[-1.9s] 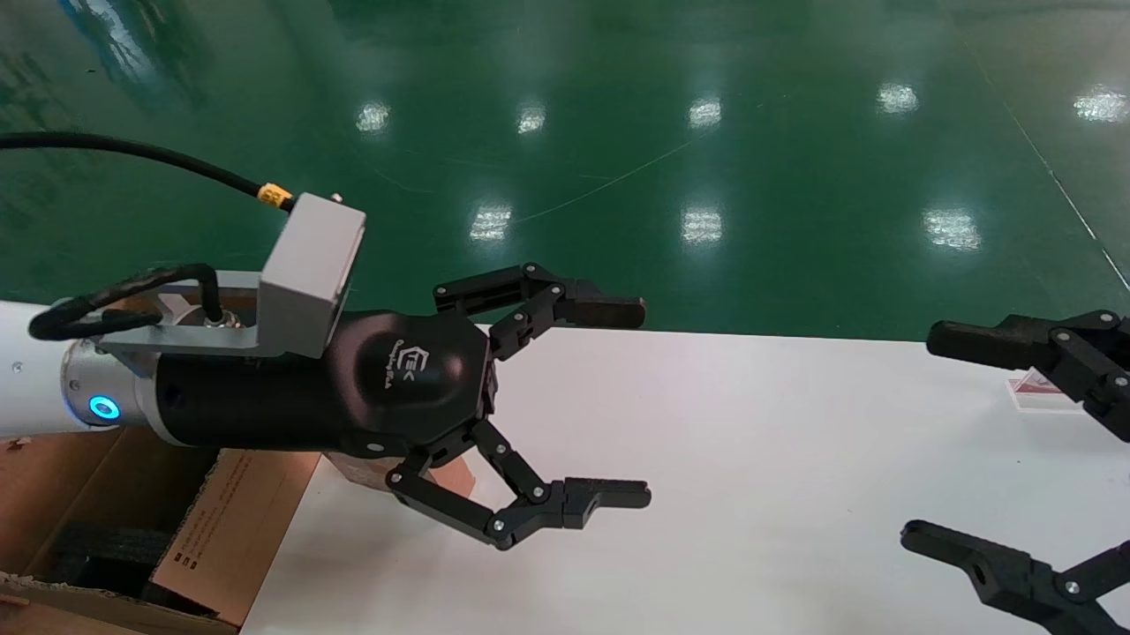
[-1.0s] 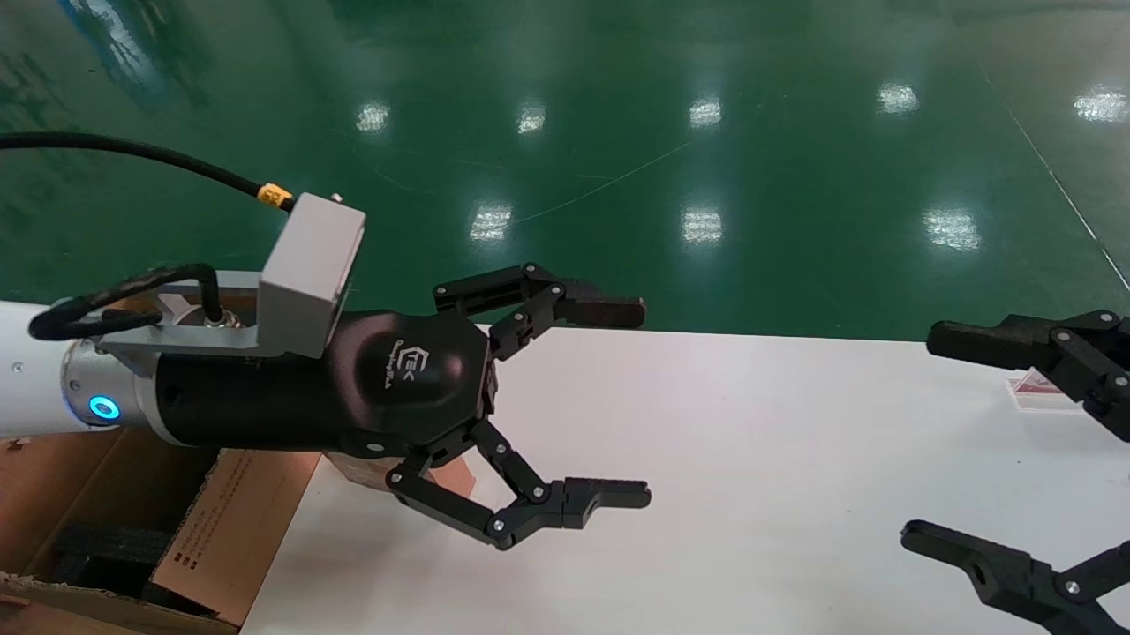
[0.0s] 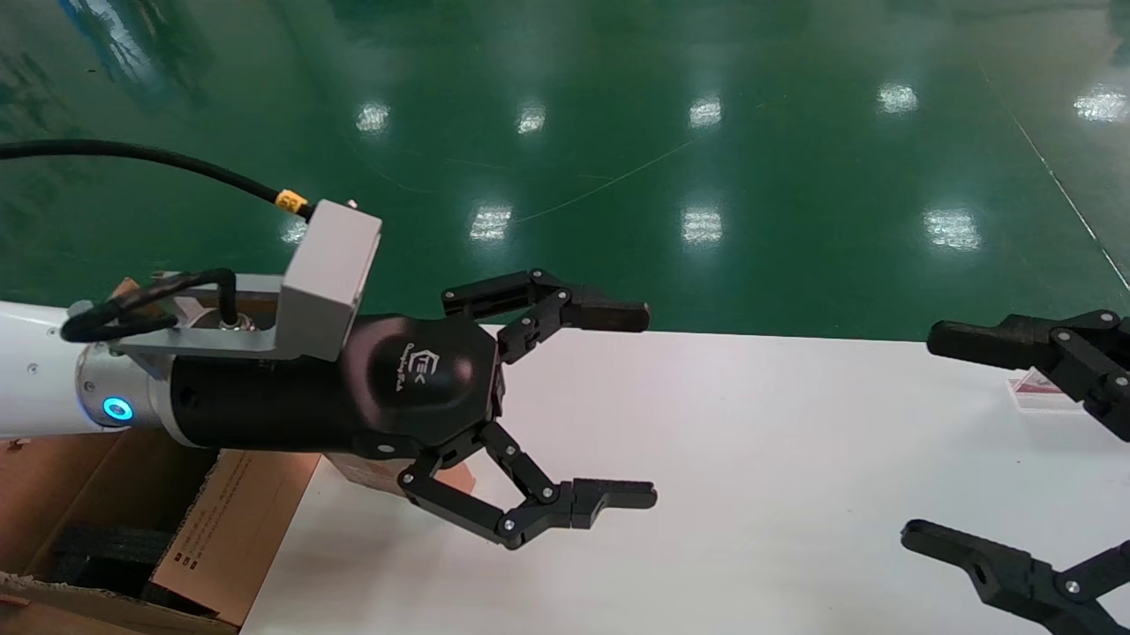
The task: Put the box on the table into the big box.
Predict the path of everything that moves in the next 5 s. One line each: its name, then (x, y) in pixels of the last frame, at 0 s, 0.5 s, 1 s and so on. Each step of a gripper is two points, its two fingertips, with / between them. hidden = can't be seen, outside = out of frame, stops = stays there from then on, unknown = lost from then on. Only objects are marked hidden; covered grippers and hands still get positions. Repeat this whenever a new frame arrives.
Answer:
small brown cardboard box: (387, 436) (387, 436) (387, 436) (387, 436) (387, 436) (387, 436) (387, 436) (388, 436) (400, 370) (365, 289) (256, 245)
left gripper: (648, 317)/(657, 496) (621, 328)/(629, 490) (561, 340)/(568, 473) (457, 335)/(464, 441) (405, 341)/(409, 437) (369, 351)/(369, 441) (376, 358)/(376, 444) (378, 363)/(378, 432) (374, 310)/(396, 359) (335, 235)/(365, 272) (221, 190)/(253, 224)
right gripper: (927, 337)/(902, 534) (927, 337)/(902, 534) (927, 337)/(902, 534) (927, 337)/(902, 534) (927, 337)/(902, 534) (927, 337)/(902, 534) (925, 339)/(900, 531) (908, 351)/(883, 503) (889, 383)/(876, 455) (879, 411)/(878, 425) (879, 412)/(878, 424)

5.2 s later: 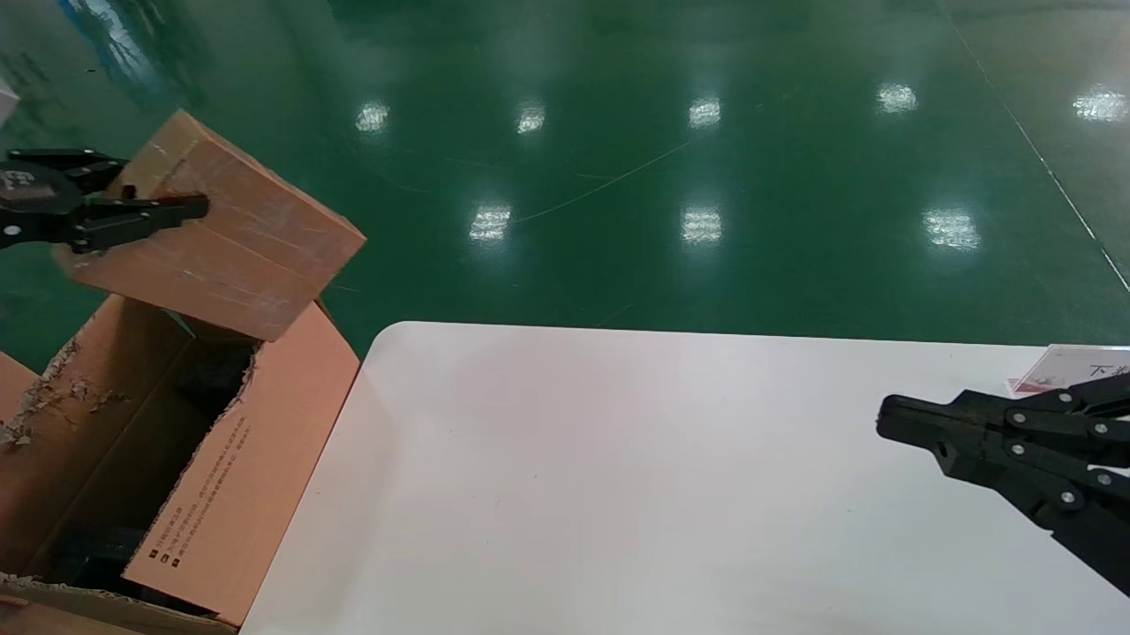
small brown cardboard box: (212, 228) (147, 243) (109, 353) (102, 376) (95, 399) (83, 406) (101, 413) (109, 413) (100, 422) (103, 440) (109, 448)
left gripper: (175, 173)/(208, 205) (102, 190)/(138, 219) (76, 300)/(109, 325) (71, 324)/(103, 347) (65, 347)/(97, 369) (55, 356)/(87, 376) (81, 367)/(115, 386) (95, 363)/(129, 385) (78, 375)/(111, 394) (84, 395)/(114, 415) (96, 402)/(126, 421)
right gripper: (879, 413)/(878, 423) (879, 413)/(878, 423) (879, 413)/(878, 423) (879, 413)/(878, 423) (879, 413)/(878, 423) (879, 406)/(874, 429) (888, 372)/(872, 464) (913, 347)/(888, 513) (925, 339)/(900, 531) stops

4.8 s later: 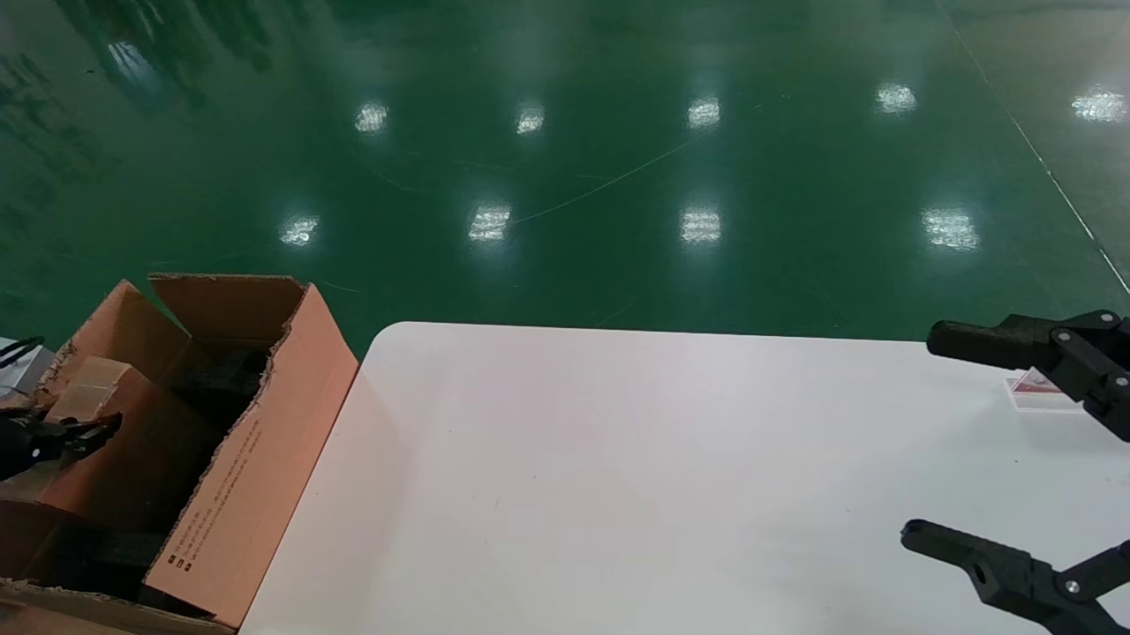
small brown cardboard box: (106, 446) (113, 452) (122, 455) (120, 455) (121, 451) (163, 467) (173, 470) stops
left gripper: (92, 400)/(122, 420) (102, 404)/(132, 423) (113, 409)/(143, 430) (111, 409)/(142, 430) (83, 415)/(136, 437) (86, 395)/(157, 421) (160, 330)/(228, 363) (250, 255)/(309, 296) (332, 189)/(384, 239) (422, 165)/(468, 232) (537, 205)/(567, 310)

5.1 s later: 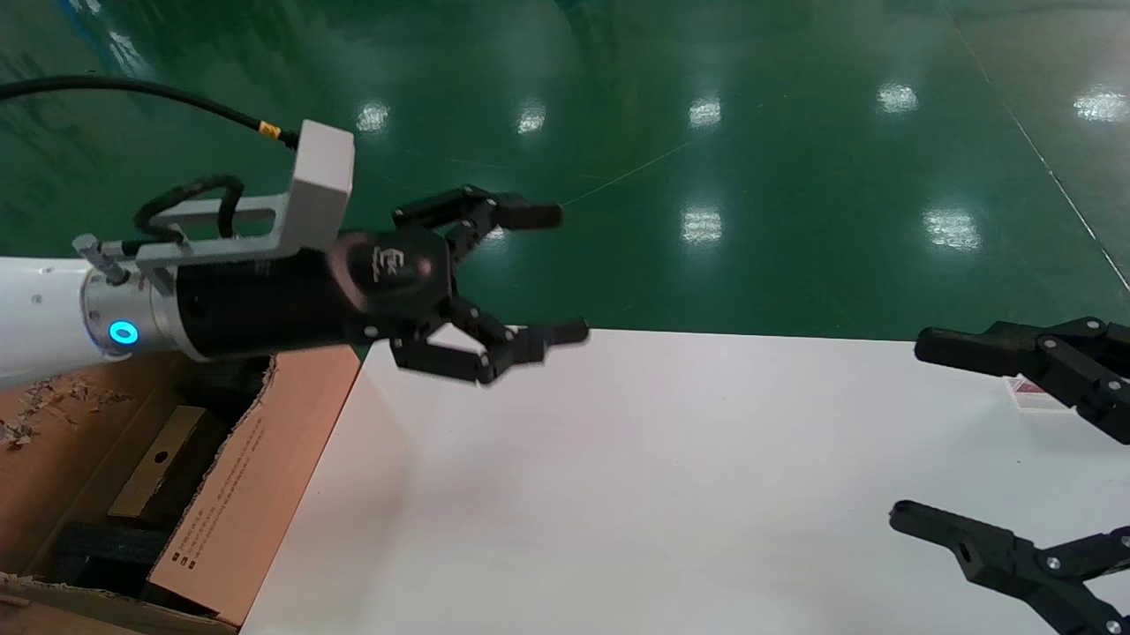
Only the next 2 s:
left gripper: (561, 215)/(588, 330) (647, 323)/(650, 512) (654, 327)/(656, 520) (649, 319)/(653, 507) (648, 316)/(652, 503)
right gripper: (915, 344)/(890, 515) (892, 367)/(875, 472) (895, 362)/(875, 479) (913, 348)/(889, 509) (925, 339)/(899, 529)

